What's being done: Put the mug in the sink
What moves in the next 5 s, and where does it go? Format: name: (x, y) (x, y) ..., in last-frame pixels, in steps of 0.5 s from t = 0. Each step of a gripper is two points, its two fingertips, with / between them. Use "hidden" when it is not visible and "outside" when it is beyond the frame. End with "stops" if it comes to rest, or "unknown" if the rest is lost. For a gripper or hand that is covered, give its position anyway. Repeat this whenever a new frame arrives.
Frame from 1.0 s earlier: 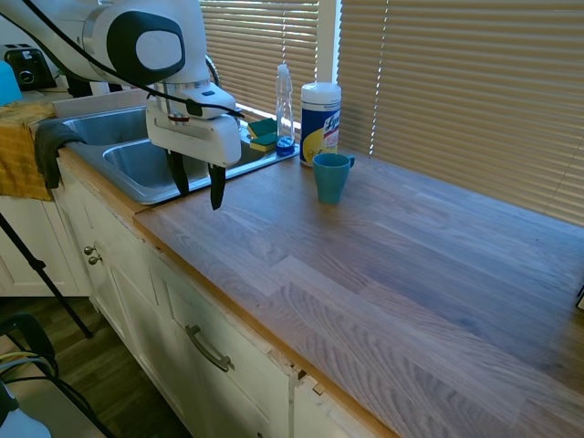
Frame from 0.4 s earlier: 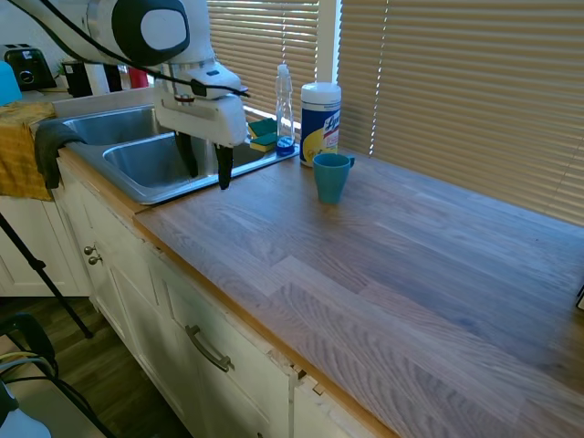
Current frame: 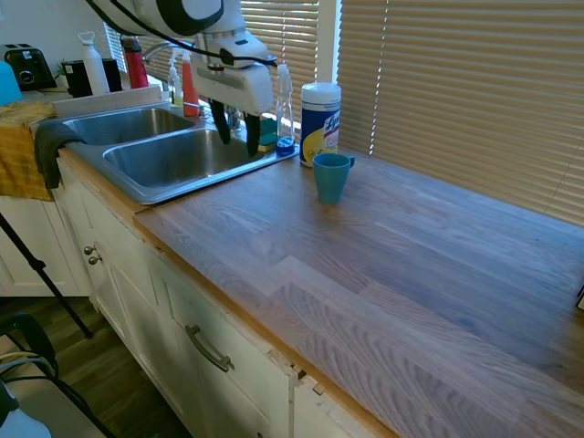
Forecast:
teal mug: (331, 177) (331, 177) (331, 177) (331, 177) (331, 177) (330, 176) (328, 170) (300, 146) (236, 119) (208, 110) hidden
gripper: (255, 152)/(231, 141) (296, 148)/(277, 135) (322, 152)/(306, 138) (326, 167)/(311, 153) (325, 171)/(312, 159) (325, 173)/(317, 166) (322, 170)/(320, 169) (295, 140)/(295, 140) (235, 119)/(235, 119) (200, 110)/(200, 110) (190, 132)/(190, 132)

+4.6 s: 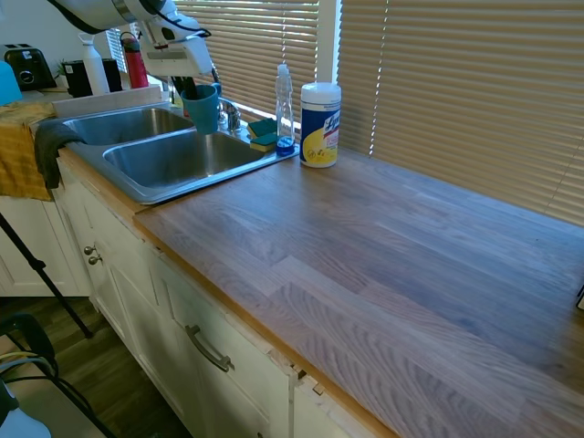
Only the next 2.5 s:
gripper: (195, 110)/(195, 110) (192, 142)/(192, 142) (204, 165)/(204, 165) (206, 191)/(205, 191) (205, 193)/(205, 193) (211, 187)/(205, 187)

